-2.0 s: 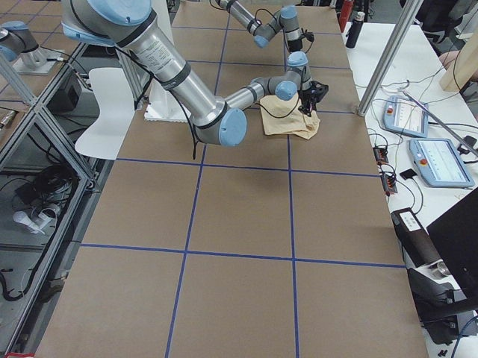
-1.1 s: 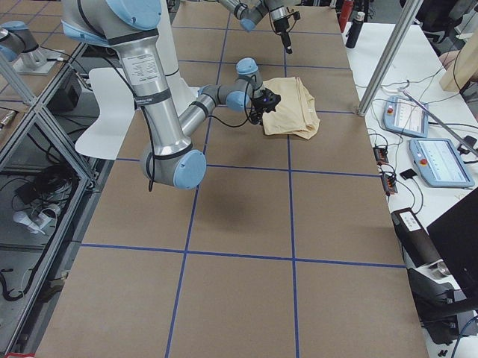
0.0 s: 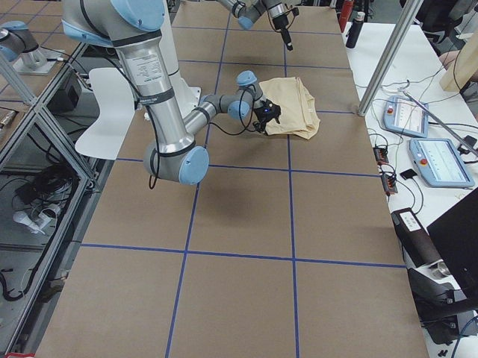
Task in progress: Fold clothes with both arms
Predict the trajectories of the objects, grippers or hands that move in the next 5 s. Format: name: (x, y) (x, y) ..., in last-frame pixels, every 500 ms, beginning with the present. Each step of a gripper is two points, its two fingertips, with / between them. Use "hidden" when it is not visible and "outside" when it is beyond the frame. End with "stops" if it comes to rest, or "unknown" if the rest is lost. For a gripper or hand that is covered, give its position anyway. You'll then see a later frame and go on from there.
pale yellow shirt: (289, 107) (289, 107) (289, 107) (285, 109) (278, 112) (271, 114) (259, 116) (247, 117) (236, 118) stops
robot's left gripper: (290, 49)/(291, 51) (290, 49)/(292, 50) (291, 48)/(292, 50) (290, 48)/(292, 49) (290, 48)/(291, 49) (288, 47)/(289, 46) (281, 51)/(282, 49) (266, 59)/(270, 57) (246, 72)/(251, 74) (239, 81)/(243, 85) (242, 85)/(245, 89)
robot's right gripper: (278, 124)/(267, 134) (278, 125)/(267, 136) (278, 127)/(269, 135) (272, 131)/(271, 132) (266, 125)/(266, 125) (237, 116)/(237, 116) (198, 113)/(198, 113) (197, 117)/(191, 122) (229, 107)/(215, 119) (246, 111)/(233, 124) (247, 116)/(234, 129)

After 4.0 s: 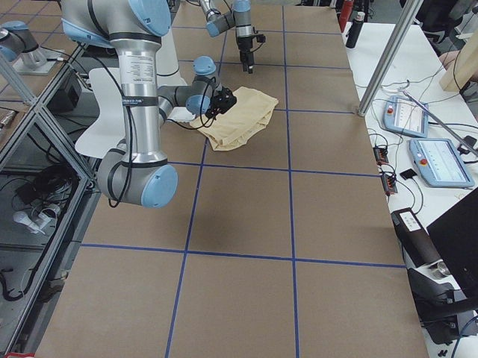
pale yellow shirt: (236, 118) (236, 118) (236, 118) (236, 118) (236, 118) (244, 114) (259, 105) stops
robot's left gripper: (247, 71)/(252, 73) (239, 81)/(243, 85) (241, 85)/(245, 89) (242, 86)/(245, 90) (244, 88)/(245, 89) (249, 85)/(249, 85) (282, 75)/(282, 75) (297, 74)/(300, 75) (288, 63)/(292, 65) stops
robot's right gripper: (227, 108)/(213, 120) (245, 111)/(233, 123) (247, 116)/(234, 128) (247, 118)/(234, 130) (247, 119)/(234, 131) (248, 120)/(235, 132) (248, 121)/(236, 133) (248, 118)/(236, 130) (239, 107)/(228, 119) (234, 109)/(223, 121) (235, 110)/(224, 121)

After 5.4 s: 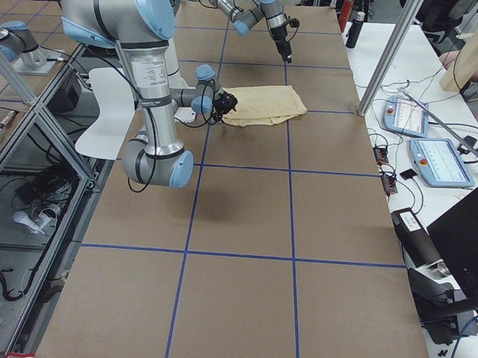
robot's left gripper: (286, 62)/(290, 63) (286, 62)/(290, 63) (286, 61)/(290, 63) (286, 60)/(290, 62) (282, 60)/(286, 62) (257, 63)/(263, 64) (234, 73)/(242, 74) (221, 82)/(228, 84) (216, 86)/(222, 89) (217, 89)/(222, 92) (219, 91)/(220, 91)
robot's right gripper: (235, 111)/(224, 122) (234, 112)/(224, 123) (234, 115)/(225, 123) (230, 118)/(229, 119) (228, 117)/(228, 117) (224, 118)/(224, 118) stops

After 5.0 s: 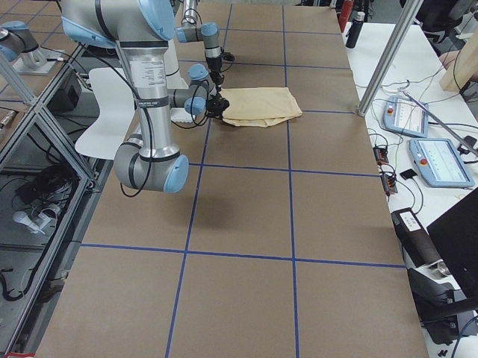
pale yellow shirt: (258, 107) (256, 104) (257, 103) (263, 104) (270, 104) (276, 104) stops
robot's left gripper: (219, 91)/(220, 91) (216, 81)/(217, 81) (232, 67)/(233, 67) (264, 68)/(264, 68) (278, 76)/(279, 76) (288, 74)/(289, 75) (290, 67)/(295, 69) (285, 59)/(285, 63) (285, 38)/(280, 43) (283, 12)/(275, 17) outside
robot's right gripper: (222, 118)/(222, 118) (221, 115)/(220, 115) (235, 102)/(235, 102) (268, 102)/(268, 102) (283, 112)/(283, 112) (304, 104)/(299, 108) (316, 93)/(304, 104) (305, 111)/(298, 125) (310, 146)/(309, 163) (309, 179)/(314, 200) (286, 206)/(292, 230)

